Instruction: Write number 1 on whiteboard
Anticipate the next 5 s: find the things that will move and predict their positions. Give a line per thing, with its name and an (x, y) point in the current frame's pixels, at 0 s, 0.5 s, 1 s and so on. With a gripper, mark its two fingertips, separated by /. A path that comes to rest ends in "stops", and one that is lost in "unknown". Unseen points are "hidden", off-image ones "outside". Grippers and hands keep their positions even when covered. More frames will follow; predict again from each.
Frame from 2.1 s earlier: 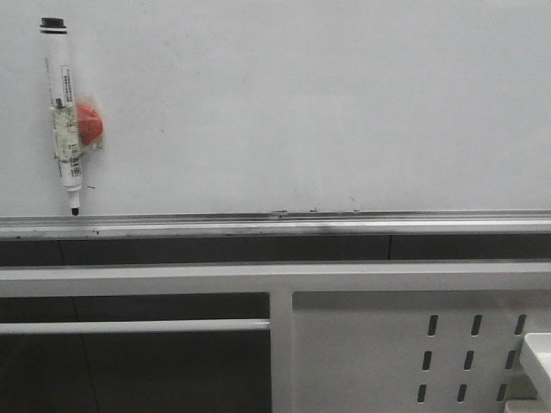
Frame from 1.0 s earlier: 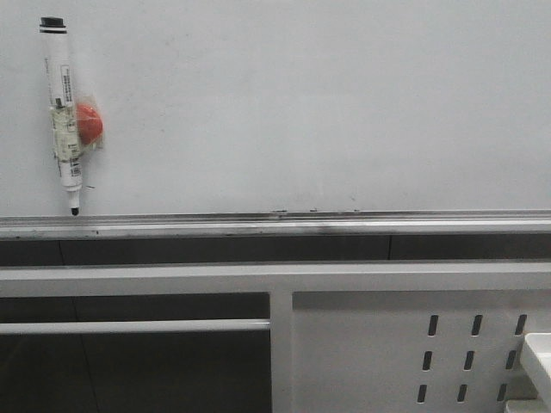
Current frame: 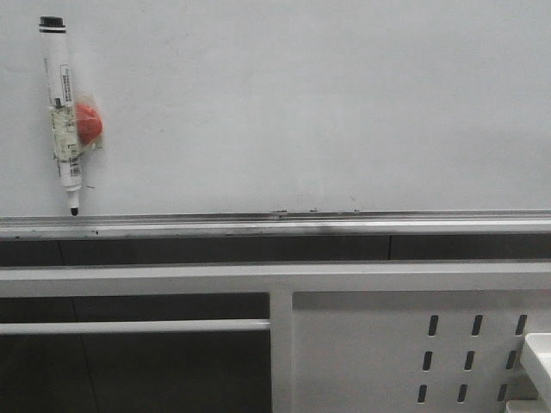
left black gripper: outside outside outside outside outside (2, 159)/(25, 166) (23, 175)/(55, 182) (47, 185)/(85, 193) (51, 163)/(79, 168) (67, 180)/(95, 186) (75, 182)/(105, 188)

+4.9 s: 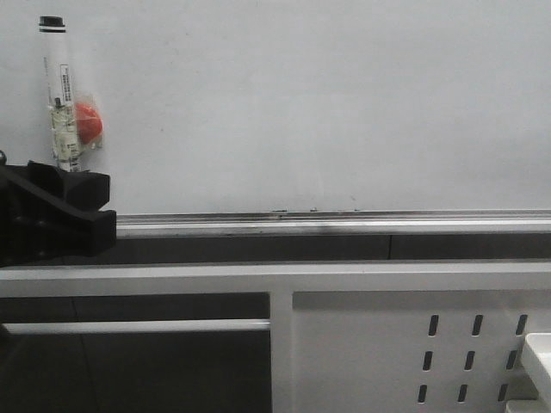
white marker with taped red magnet: (68, 114) (68, 114) (76, 114) (84, 97) (181, 139) (247, 195) (258, 176) (270, 158) (290, 145) (298, 127) (297, 125)
left black gripper: (76, 182)/(108, 188) (73, 182)/(94, 187) (78, 180)/(99, 187) (76, 162)/(100, 176) (152, 198)/(172, 229) (182, 228)/(192, 269) (191, 205)/(198, 246) (202, 185)/(207, 226) (221, 176)/(228, 216) (228, 162)/(237, 202) (228, 156)/(239, 205)
right black gripper: outside outside outside outside outside outside outside (344, 129)/(352, 90) (330, 122)/(334, 96) (330, 120)/(333, 97) (333, 110)/(333, 91)

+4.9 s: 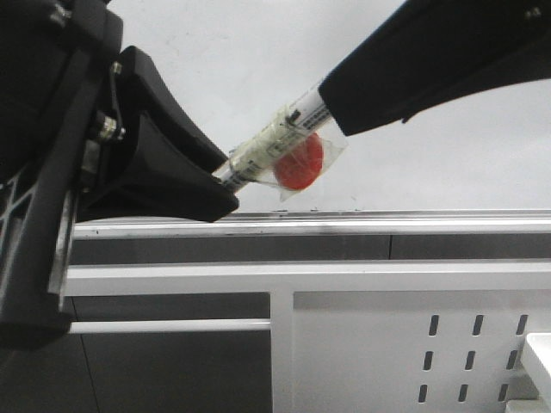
white marker with taped red magnet: (298, 127) (294, 116) (295, 95) (409, 30) hidden hidden (511, 5) (468, 27) (418, 86) (362, 108) (323, 82)
left black gripper: (228, 162)/(237, 203) (227, 133)/(247, 211) (214, 79)/(243, 163) outside outside outside outside outside outside outside (95, 134)/(104, 176)
right black gripper: (333, 113)/(333, 94) (330, 98)/(330, 80) (331, 74)/(332, 57) outside outside outside outside outside (447, 73)/(447, 56) (405, 91)/(404, 72) (376, 52)/(375, 30)

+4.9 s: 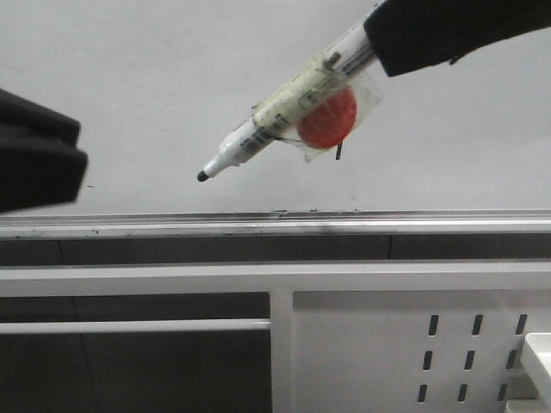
white marker with taped red magnet: (325, 82) (319, 83) (313, 83) (290, 69) (238, 33) (93, 24) (69, 62) (71, 79) (87, 105) (93, 95) (91, 96)
left black gripper: (78, 134)/(84, 174) (160, 131)/(180, 182) (241, 127)/(276, 191) (223, 124)/(259, 174) (183, 106)/(221, 139) (84, 93)/(113, 106) (65, 124)/(96, 132) (67, 137)/(97, 145) (84, 160)/(114, 167) (95, 149)/(124, 156) (97, 147)/(127, 154)

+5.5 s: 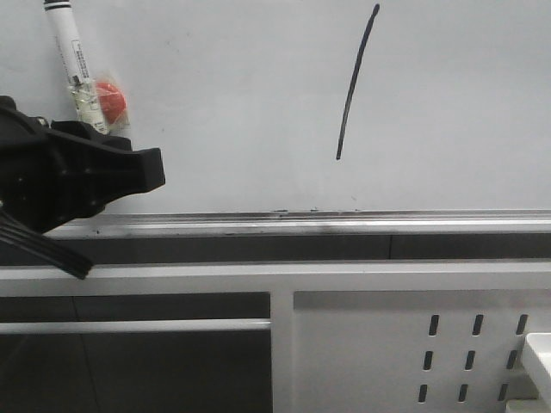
left black gripper: (99, 145)/(129, 151) (72, 141)/(107, 149) (45, 138)/(84, 147) (84, 173)/(96, 183) (181, 84)/(218, 102) outside outside outside outside outside outside

